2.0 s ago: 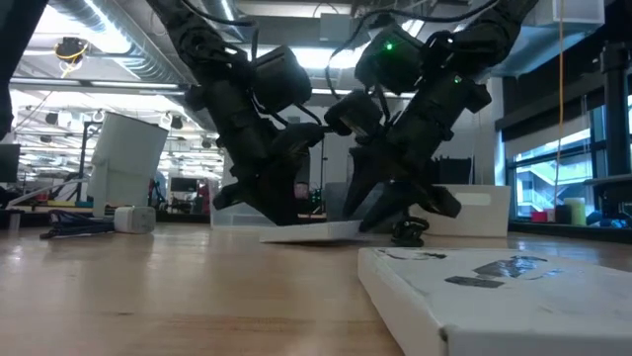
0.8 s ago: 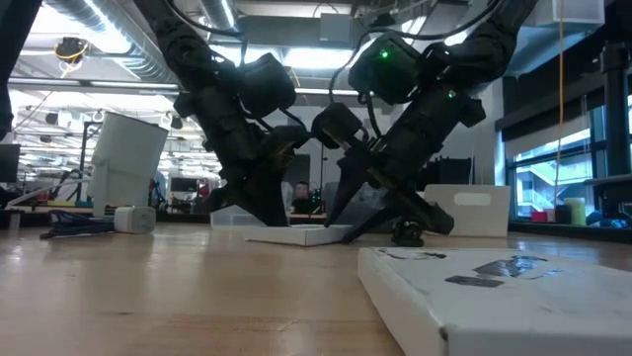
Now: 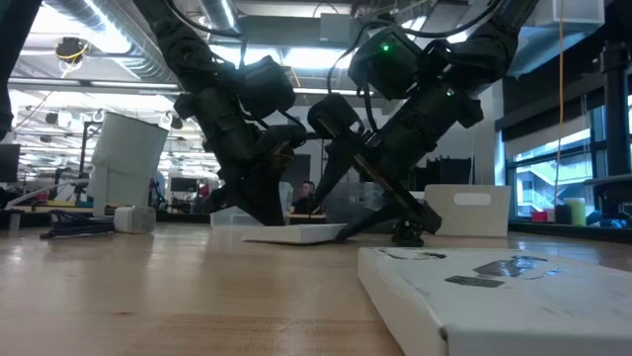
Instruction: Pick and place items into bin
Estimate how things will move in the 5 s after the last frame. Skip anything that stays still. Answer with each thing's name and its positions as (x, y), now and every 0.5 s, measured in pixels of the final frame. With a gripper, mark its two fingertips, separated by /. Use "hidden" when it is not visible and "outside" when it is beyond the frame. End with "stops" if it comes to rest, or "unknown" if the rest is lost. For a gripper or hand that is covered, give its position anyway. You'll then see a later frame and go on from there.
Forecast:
plain flat white box: (296, 233) (288, 228) (286, 221) (291, 230) (290, 224) (293, 224) (298, 218) (302, 214) (305, 171) (304, 119) (285, 131)
robot's left gripper: (274, 239)/(274, 239) (259, 243)/(259, 243) (257, 243)/(257, 243) (260, 244)/(260, 244) (258, 245)/(259, 245) (264, 243)/(264, 243) (281, 235)/(281, 235) (274, 229)/(281, 222) (258, 160)/(264, 152) (220, 122)/(222, 116) (203, 120)/(205, 115)
robot's right gripper: (306, 207)/(333, 235) (295, 191)/(324, 223) (285, 174)/(305, 202) (300, 197)/(321, 221) (317, 200)/(338, 222) (328, 208)/(354, 231) (314, 195)/(332, 214) (318, 198)/(323, 203) (316, 157)/(320, 162) (318, 86)/(321, 89) (269, 134)/(272, 137)

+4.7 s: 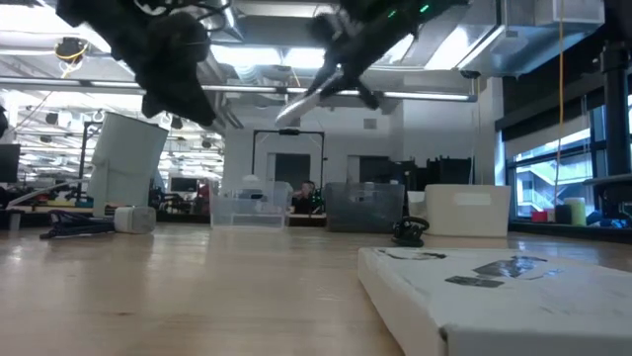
plain flat white box: (302, 104) (273, 148) (254, 181) (249, 196) (245, 211) (242, 220) stops
dark blue bundled cable: (79, 224) (79, 224) (79, 224) (79, 224) (79, 224) (79, 224) (79, 224) (79, 224) (75, 220) (65, 209) (55, 198)
robot's left gripper: (211, 123)/(214, 117) (193, 126)/(195, 122) (187, 129)/(188, 125) (187, 129)/(189, 125) (188, 129)/(190, 126) (200, 121)/(201, 118) (215, 107)/(216, 104) (178, 128)/(178, 128) (116, 161)/(131, 161) (78, 197)/(97, 205) (47, 233)/(56, 238)
robot's right gripper: (305, 98)/(307, 101) (258, 151)/(261, 154) (259, 166)/(266, 173) (262, 169)/(272, 178) (271, 127)/(279, 136) (343, 85)/(351, 90) (423, 76)/(426, 84) (518, 152)/(517, 158) stops

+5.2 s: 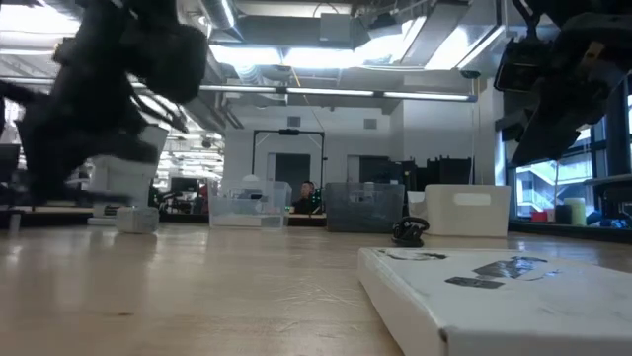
dark blue bundled cable: (51, 194) (154, 138) (256, 83) (358, 28) (371, 42) (379, 71) (367, 158) (362, 202) (362, 211) stops
robot's left gripper: (31, 190)/(33, 191) (231, 58)/(232, 57) outside (390, 5)/(391, 4) (379, 27)/(385, 17) (292, 61)/(298, 56) (241, 84)/(244, 82) (228, 93)/(231, 91) (231, 89)/(234, 87) (237, 83)/(238, 82) (239, 73)/(239, 73)
robot's right gripper: (518, 156)/(515, 162) (434, 84)/(434, 91) outside outside/(359, 1) outside (352, 53)/(353, 54) (342, 160)/(343, 160) (342, 192)/(346, 194) (345, 165)/(352, 169) (348, 113)/(349, 115) (415, 87)/(415, 88)

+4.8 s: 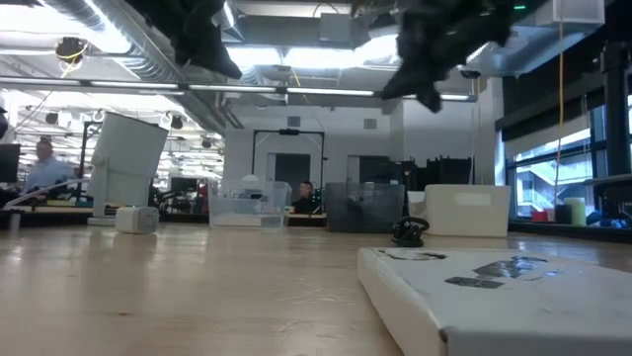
green bundled cable: hidden hidden hidden hidden hidden hidden (504, 87) (382, 92) (355, 127) (360, 187) (361, 206)
robot's left gripper: (240, 75)/(240, 75) (238, 70)/(238, 70) (230, 74)/(230, 74) (220, 82)/(220, 82) (220, 81)/(220, 81) (219, 79)/(219, 79) (221, 79)/(221, 79) (222, 78)/(222, 78) (236, 77)/(236, 77) stops
robot's right gripper: (382, 95)/(382, 96) (480, 90)/(480, 91) outside outside outside outside (541, 104)/(541, 106) (369, 86)/(369, 87) (344, 133)/(344, 133) (354, 182)/(357, 183) (353, 182)/(363, 184)

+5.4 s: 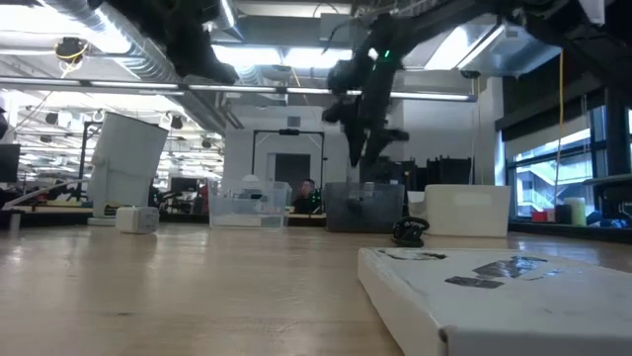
black coiled cable: (410, 231) (410, 231) (410, 231) (412, 231) (417, 229) (392, 185) (339, 114) (352, 178) (357, 203) stops
robot's left gripper: (233, 82)/(233, 82) (207, 75)/(207, 75) (199, 65)/(199, 65) (197, 61)/(197, 61) (197, 61)/(197, 61) (198, 62)/(198, 62) (201, 69)/(201, 69) (203, 76)/(203, 76) (203, 76)/(203, 76) (205, 78)/(205, 78) (220, 78)/(220, 78)
robot's right gripper: (353, 166)/(364, 169) (353, 80)/(363, 85) (385, 137)/(402, 138) (392, 205)/(411, 208) (404, 252)/(424, 255) (347, 166)/(351, 168) (329, 111)/(332, 112) (345, 183)/(349, 184) (342, 181)/(355, 185) (366, 137)/(378, 140) (444, 143)/(449, 147)

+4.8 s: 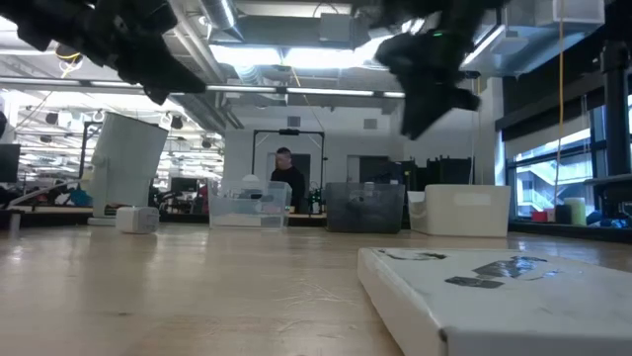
white box with torn black labels: (504, 295) (504, 295) (504, 295) (504, 295) (512, 296) (519, 292) (518, 273) (504, 234) (456, 169) (336, 95) (269, 121)
robot's left gripper: (206, 87)/(206, 87) (273, 55)/(273, 55) (352, 42)/(352, 42) (357, 111)/(357, 111) (366, 264)/(398, 242) (354, 291)/(388, 271) (356, 288)/(380, 275) (364, 277)/(387, 263) (299, 50)/(303, 42) (231, 38)/(231, 38) (199, 55)/(199, 55)
robot's right gripper: (403, 136)/(411, 140) (512, 131)/(512, 132) (627, 77)/(626, 83) (602, 162)/(603, 164) (594, 190)/(609, 236) (615, 257)/outside (551, 220)/(577, 288) (504, 210)/(509, 223) (449, 142)/(452, 151) (321, 68)/(324, 73) (267, 111)/(270, 114)

